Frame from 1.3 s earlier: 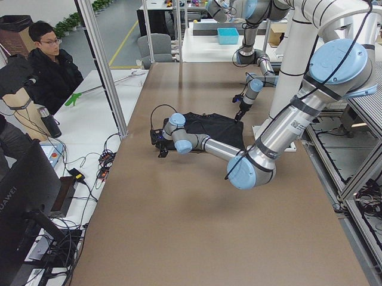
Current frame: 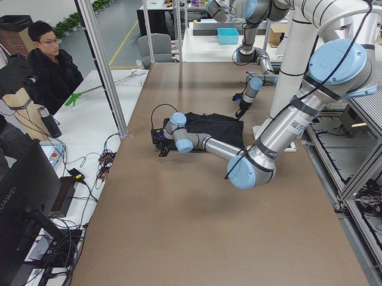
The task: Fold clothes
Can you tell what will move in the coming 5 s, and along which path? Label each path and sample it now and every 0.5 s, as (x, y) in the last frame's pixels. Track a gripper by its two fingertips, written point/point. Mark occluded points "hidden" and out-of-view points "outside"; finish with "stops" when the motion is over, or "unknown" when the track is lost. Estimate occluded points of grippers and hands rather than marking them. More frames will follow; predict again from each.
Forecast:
black T-shirt: (202, 133) (202, 133) (202, 133) (202, 133) (202, 133) (202, 133) (201, 132) (197, 132) (193, 132) (188, 132) (183, 133)
left gripper: (159, 156)/(164, 156) (186, 155)/(190, 156) (212, 155)/(217, 156) (240, 155)/(244, 156) (245, 152)/(246, 153) (244, 148)/(245, 149) (239, 143)/(240, 144) (223, 138)/(224, 139) (207, 132)/(209, 133) (189, 133)/(191, 134) (171, 137)/(174, 138)
right gripper: (235, 120)/(238, 120) (235, 118)/(238, 119) (236, 117)/(238, 117) (236, 117)/(238, 117) (236, 116)/(238, 117) (236, 115)/(238, 116) (234, 113)/(235, 113) (224, 109)/(225, 110) (214, 105)/(215, 106) (199, 105)/(200, 106) (181, 108)/(183, 109)

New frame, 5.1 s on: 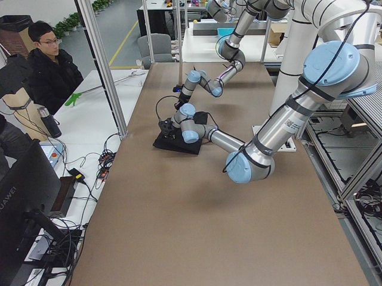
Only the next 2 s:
left gripper: (166, 138)/(169, 139) (155, 155)/(158, 156) (143, 173)/(147, 174) (136, 211)/(140, 213) (132, 264)/(136, 267)
right gripper: (176, 109)/(178, 110) (173, 102)/(175, 102) (169, 94)/(171, 94) (172, 83)/(174, 83) (179, 70)/(182, 69)

